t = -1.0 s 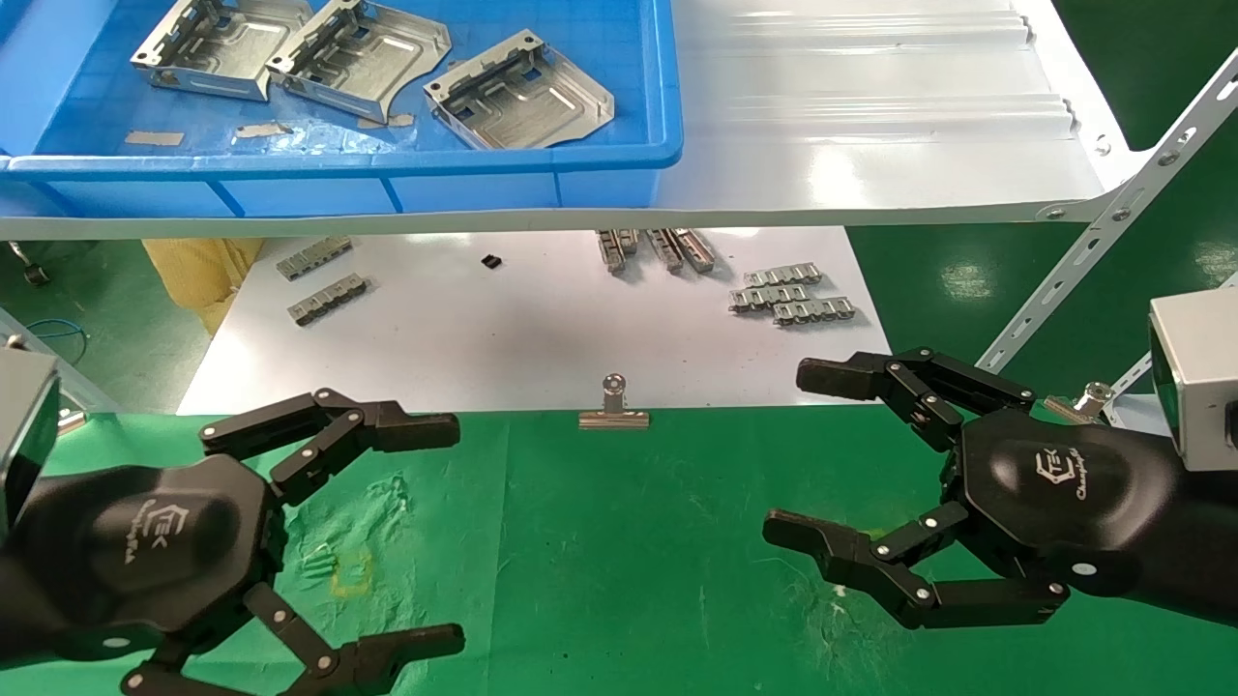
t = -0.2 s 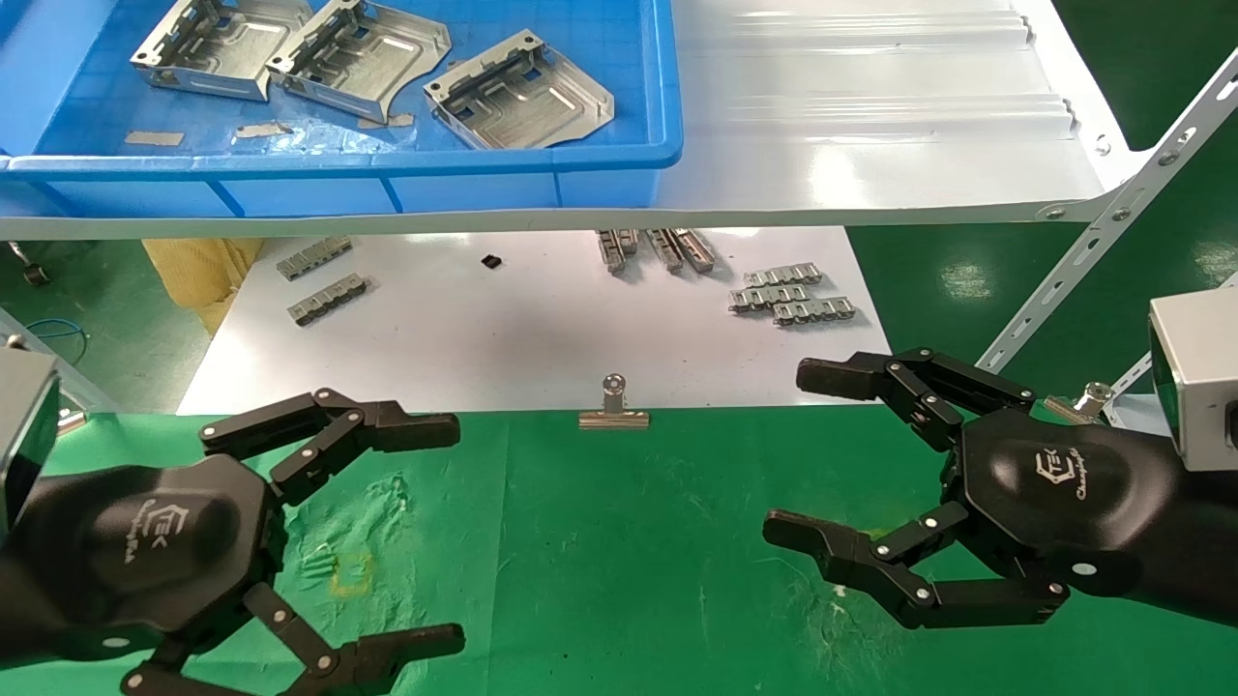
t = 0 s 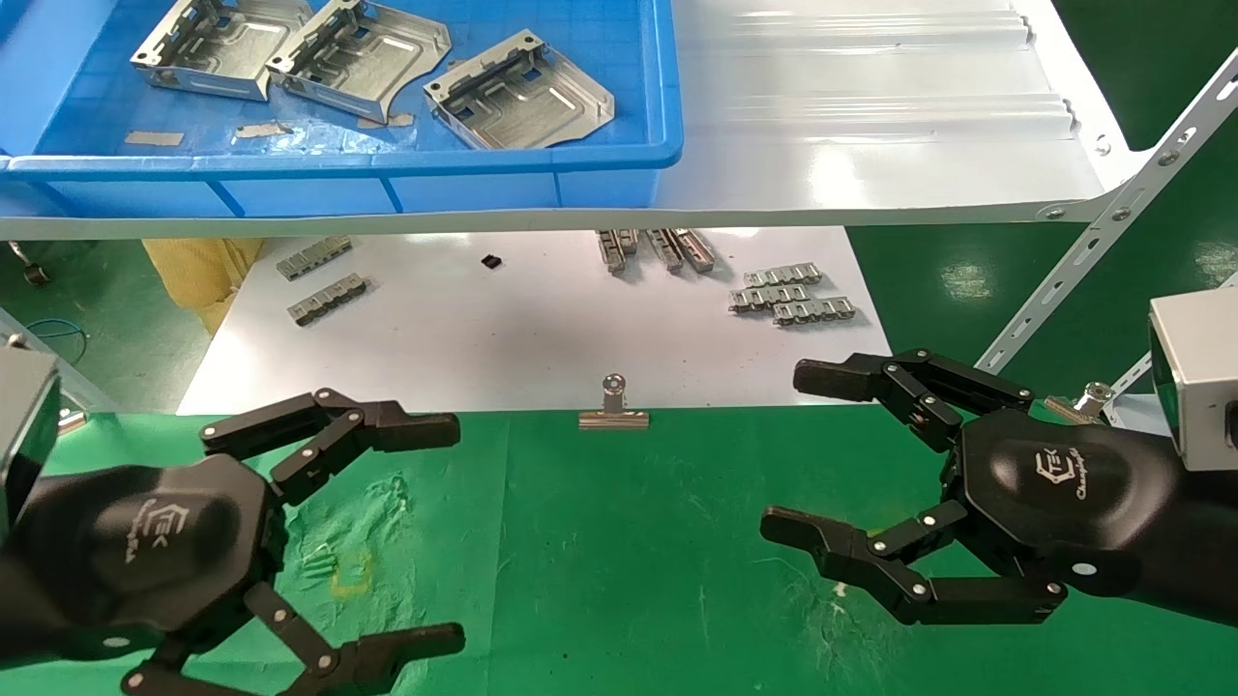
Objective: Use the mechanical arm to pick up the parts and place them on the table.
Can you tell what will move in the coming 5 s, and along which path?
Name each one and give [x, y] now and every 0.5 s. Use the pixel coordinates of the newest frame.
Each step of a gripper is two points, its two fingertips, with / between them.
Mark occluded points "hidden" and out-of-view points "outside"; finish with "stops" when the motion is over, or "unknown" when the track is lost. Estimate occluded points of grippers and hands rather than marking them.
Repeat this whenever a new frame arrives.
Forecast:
stamped metal bracket: [520, 93] [520, 93] [520, 93] [520, 93] [520, 93] [518, 92] [507, 80] [487, 44] [457, 78] [393, 305] [348, 588]
left gripper: [457, 429]/[462, 636] [449, 143]/[504, 244] [447, 17]/[522, 76] [447, 4]/[526, 64] [461, 35]/[531, 88] [479, 39]/[525, 71] [499, 37]/[509, 44] [475, 0]/[483, 3] [460, 28]/[468, 31] [432, 229]/[437, 242] [403, 526]/[405, 535]
right gripper: [795, 375]/[762, 522] [777, 388]/[749, 497] [759, 414]/[747, 458] [753, 429]/[750, 443] stops

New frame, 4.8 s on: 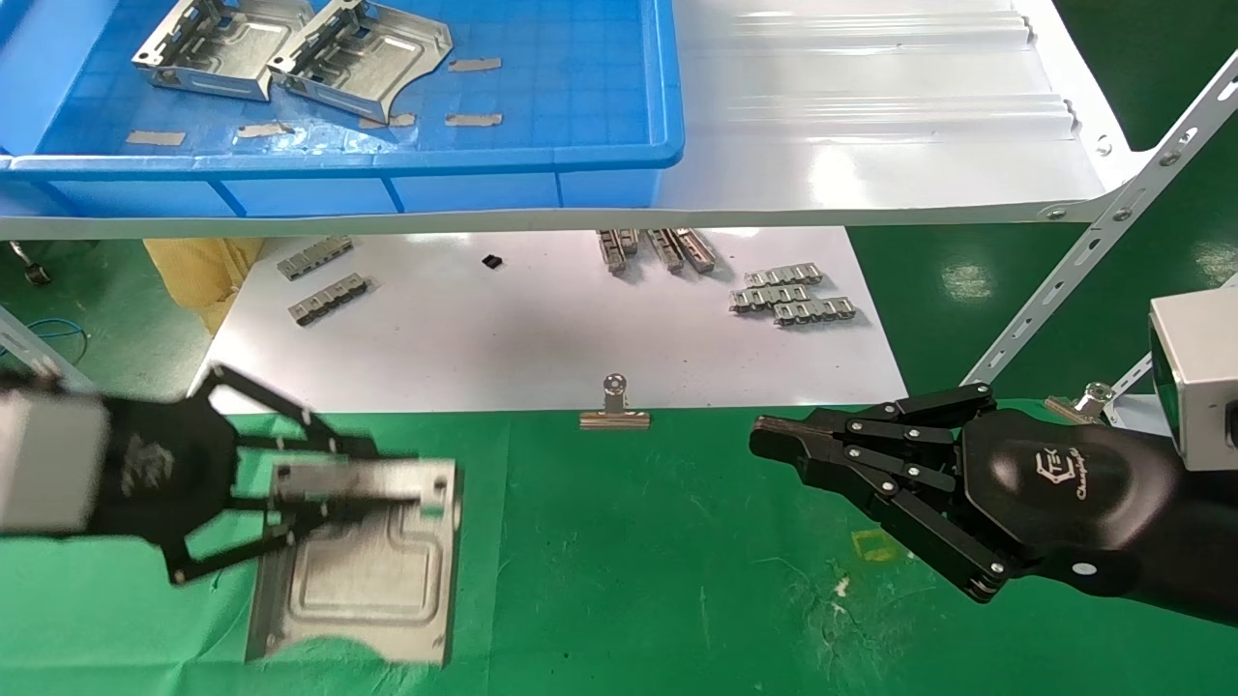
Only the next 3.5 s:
stamped metal bracket: [360, 561] [331, 628] [337, 590] [344, 574] [358, 572] stops
left gripper: [416, 493]/[420, 503] [383, 576]/[383, 584] [387, 541]/[387, 549] [395, 524]/[395, 532] [397, 476]/[393, 528] [408, 437]/[412, 547] [431, 421]/[439, 554] [449, 408]/[460, 559]
right gripper: [752, 431]/[750, 441] [752, 431]/[750, 441] [752, 431]/[750, 441] [752, 431]/[750, 441] [752, 431]/[750, 441] [752, 431]/[750, 441] [765, 407]/[749, 471] [776, 389]/[749, 495]

